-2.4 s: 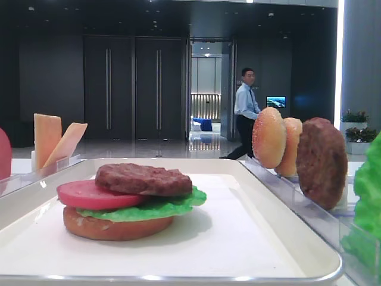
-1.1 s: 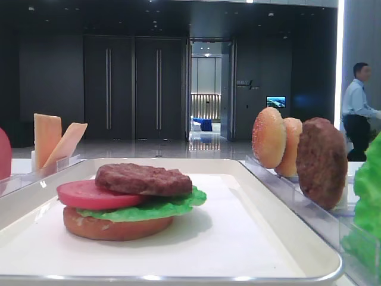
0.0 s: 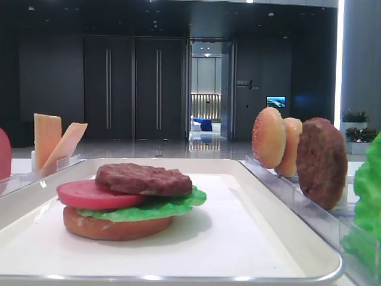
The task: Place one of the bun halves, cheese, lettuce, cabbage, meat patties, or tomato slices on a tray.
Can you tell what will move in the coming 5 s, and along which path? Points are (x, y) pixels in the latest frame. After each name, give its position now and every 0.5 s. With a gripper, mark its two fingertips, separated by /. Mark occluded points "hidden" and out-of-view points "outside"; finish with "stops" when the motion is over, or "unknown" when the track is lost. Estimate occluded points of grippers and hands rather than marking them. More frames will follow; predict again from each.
orange cheese slice: (63, 150) (63, 150) (63, 150) (63, 150) (63, 150) (62, 150) (82, 120) (106, 86) (108, 89) (136, 105) (145, 125)
robot's left gripper: outside outside outside (41, 77)/(75, 76) (59, 105)/(93, 104) (66, 142)/(93, 142) (78, 122)/(80, 122) (103, 73)/(105, 72) (104, 70)/(106, 69) (131, 94)/(133, 92) (144, 126)/(146, 124)

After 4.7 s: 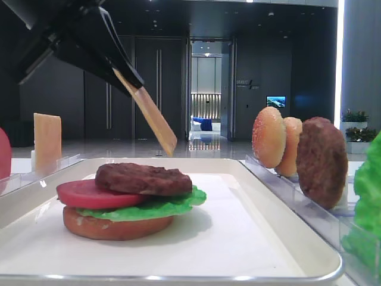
orange cheese slice: (146, 111) (145, 133) (139, 140) (130, 154) (124, 167) stops
robot's left gripper: (141, 102)/(143, 100) (143, 128)/(145, 127) (128, 143)/(150, 125) (94, 166)/(128, 142) (52, 95)/(95, 62) outside/(26, 60) outside outside stops

